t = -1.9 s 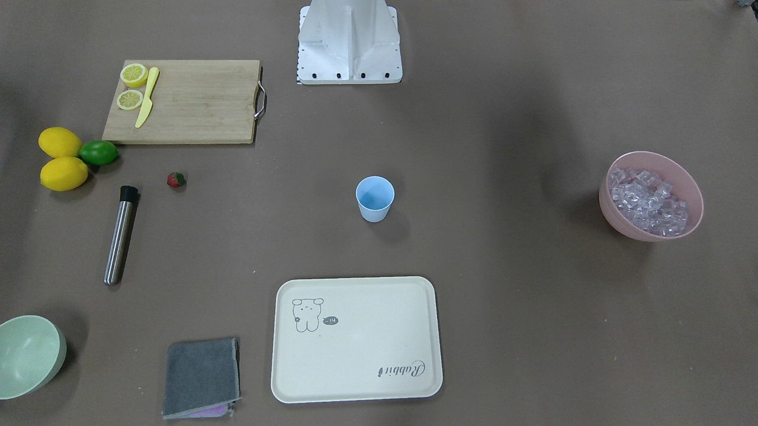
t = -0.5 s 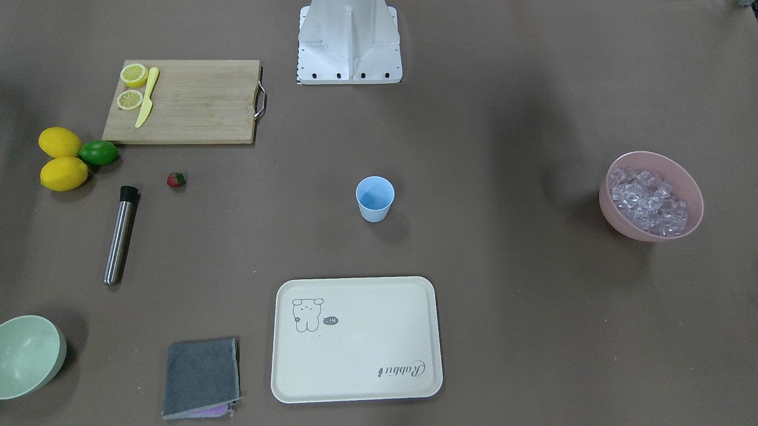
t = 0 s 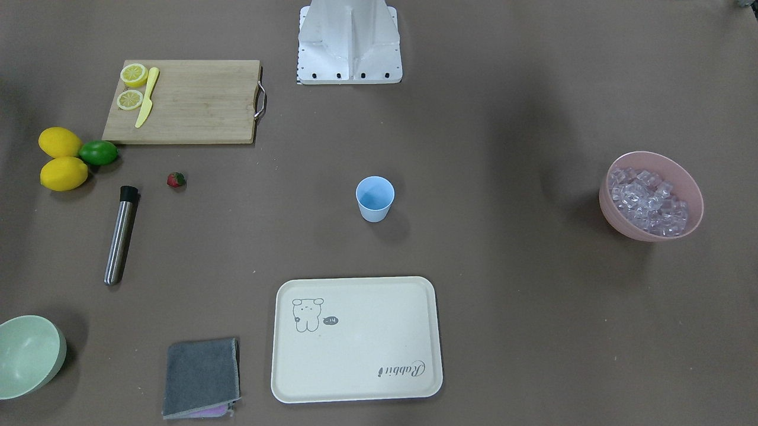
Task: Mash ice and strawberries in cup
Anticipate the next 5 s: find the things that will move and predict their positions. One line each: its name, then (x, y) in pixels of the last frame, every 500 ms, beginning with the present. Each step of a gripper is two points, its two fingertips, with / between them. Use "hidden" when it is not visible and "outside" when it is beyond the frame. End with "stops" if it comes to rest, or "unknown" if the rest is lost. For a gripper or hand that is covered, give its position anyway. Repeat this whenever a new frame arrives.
robot's left gripper: outside outside outside outside outside outside/(717, 147) (713, 183)/(671, 161) (698, 190)/(663, 167) (687, 199)/(654, 178) (686, 203)/(656, 183) (681, 202)/(657, 186)

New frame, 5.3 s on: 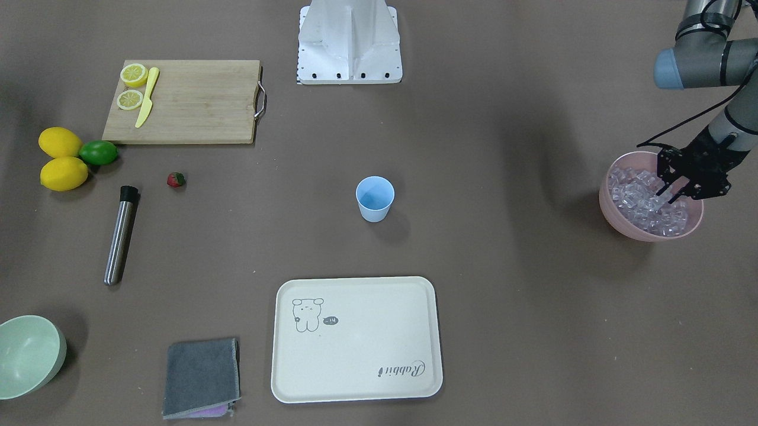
clear ice cube: (664, 198) (654, 187) (585, 183) (510, 179) (444, 178) (418, 188) (391, 198) (377, 204) stops
robot's left gripper: (674, 199)/(661, 190) (662, 189)/(653, 183) (607, 180)/(597, 173) (495, 178)/(485, 173) (423, 177)/(414, 173) (398, 180)/(388, 176) (393, 183)/(375, 176) (441, 193)/(399, 178) (548, 185)/(507, 169) (630, 167)/(589, 155) (657, 157)/(618, 159)

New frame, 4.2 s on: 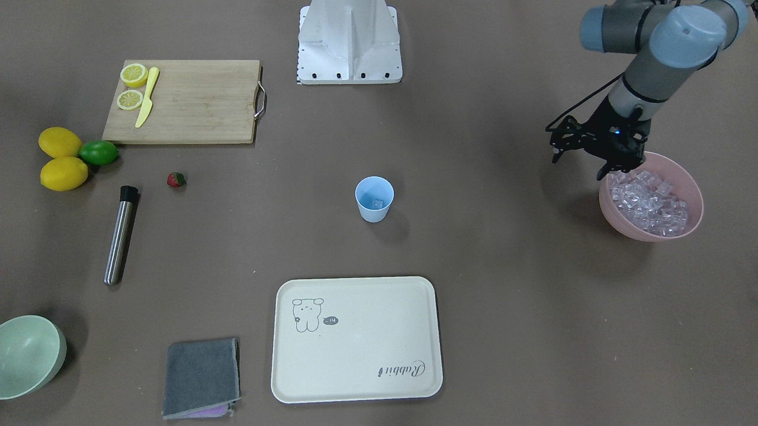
clear ice cube: (643, 178) (643, 178) (643, 178) (643, 178) (643, 178) (643, 178) (643, 177) (641, 177) (639, 177) (624, 177) (597, 180)
robot's left gripper: (596, 176)/(555, 160) (646, 162)/(605, 158) (663, 158)/(625, 160) (666, 166)/(631, 163) (670, 169)/(640, 164) (670, 175)/(640, 170) (672, 178)/(639, 173) (671, 179)/(638, 174) (660, 179)/(632, 175) (644, 171)/(632, 168) (652, 170)/(639, 166)

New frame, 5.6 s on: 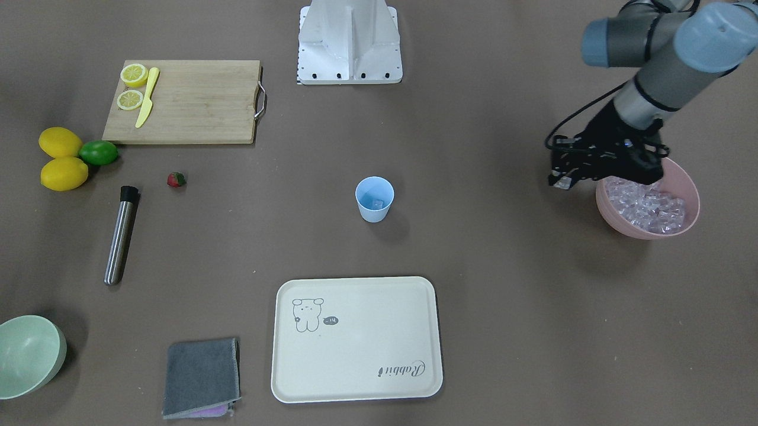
clear ice cube: (564, 182) (471, 187) (386, 192) (382, 195) (379, 198) stops
robot's left gripper: (568, 184)/(555, 181) (445, 188)/(432, 186) (394, 189)/(381, 188) (386, 186)/(372, 184) (415, 196)/(378, 190) (518, 205)/(480, 194) (627, 199)/(584, 187) (686, 198)/(640, 191) (694, 208)/(650, 204) (688, 214)/(646, 210) (686, 219)/(643, 215)

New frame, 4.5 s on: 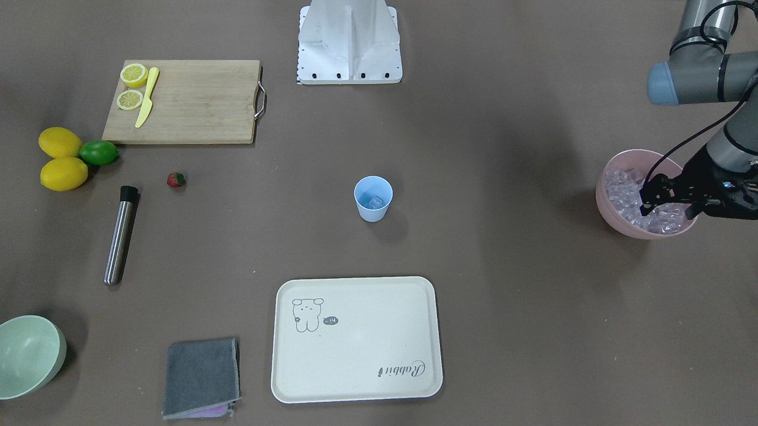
robot's left gripper: (688, 214)/(646, 210) (686, 219)/(643, 215) (684, 219)/(642, 217) (680, 219)/(638, 217) (670, 219)/(630, 217) (649, 221)/(638, 220) (643, 213)/(643, 213) (666, 194)/(646, 192) (678, 183)/(643, 178) (672, 183)/(638, 173) (672, 185)/(640, 169)

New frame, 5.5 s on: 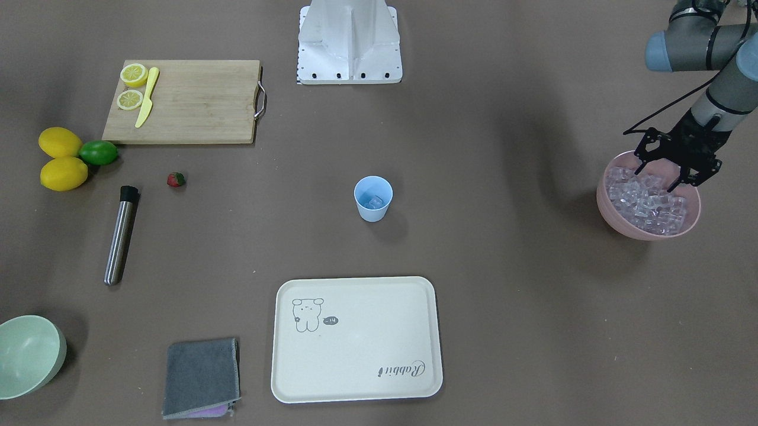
clear ice cube: (651, 185) (649, 185) (645, 184) (628, 180) (610, 176) (587, 172) (497, 171) (407, 171) (374, 181) (375, 197) (375, 198)
robot's left gripper: (672, 187)/(640, 170) (665, 187)/(639, 173) (654, 184)/(644, 178) (649, 176)/(640, 171) (637, 168)/(626, 162) (521, 173)/(511, 168) (405, 166)/(395, 162) (378, 174)/(367, 171) (376, 188)/(365, 185) (394, 193)/(356, 182) (420, 203)/(377, 190)
robot's right gripper: outside outside outside outside outside outside outside (34, 114)/outside (95, 130)/(52, 151) (148, 139)/(107, 159) (188, 155)/(148, 172)

